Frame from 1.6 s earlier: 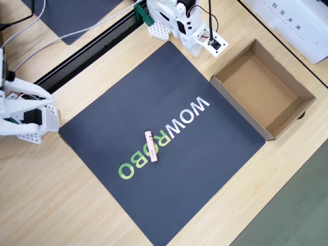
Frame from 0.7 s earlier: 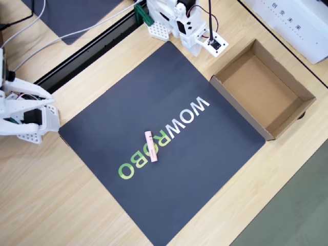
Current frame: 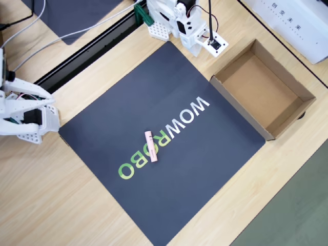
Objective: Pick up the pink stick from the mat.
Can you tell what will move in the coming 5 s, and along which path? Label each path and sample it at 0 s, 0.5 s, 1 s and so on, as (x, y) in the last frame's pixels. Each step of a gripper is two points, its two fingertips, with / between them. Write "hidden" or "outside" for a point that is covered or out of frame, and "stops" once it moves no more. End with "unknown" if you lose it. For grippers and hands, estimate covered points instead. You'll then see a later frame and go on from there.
gripper: (196, 56)/(196, 56) (196, 56)/(196, 56) (199, 57)/(199, 57) (210, 57)/(210, 57) (214, 61)/(214, 61) (206, 80)/(206, 80) (189, 108)/(189, 108) (166, 125)/(166, 125) (148, 133)/(152, 134) (145, 140)/(162, 144) (144, 148)/(151, 149)

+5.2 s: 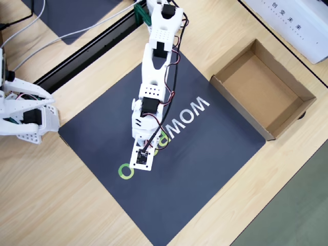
pink stick: (147, 147) (149, 147) (180, 141) (212, 112) (245, 83) (258, 72) (259, 74) (249, 79) (246, 80) stops
gripper: (144, 147)/(148, 149) (147, 149)/(152, 150) (173, 144)/(178, 144) (211, 110)/(217, 109) (243, 86)/(248, 83) (256, 75)/(261, 72) (257, 79)/(261, 76) (256, 80)/(280, 65) (254, 78)/(255, 78) (251, 64)/(251, 64) (239, 49)/(239, 49)

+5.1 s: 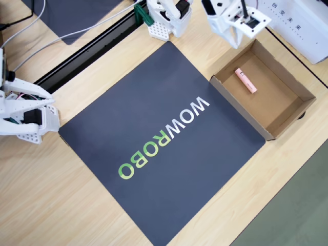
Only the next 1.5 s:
gripper: (237, 48)/(237, 48) (224, 50)/(224, 50) (215, 54)/(215, 54) (207, 60)/(207, 60)

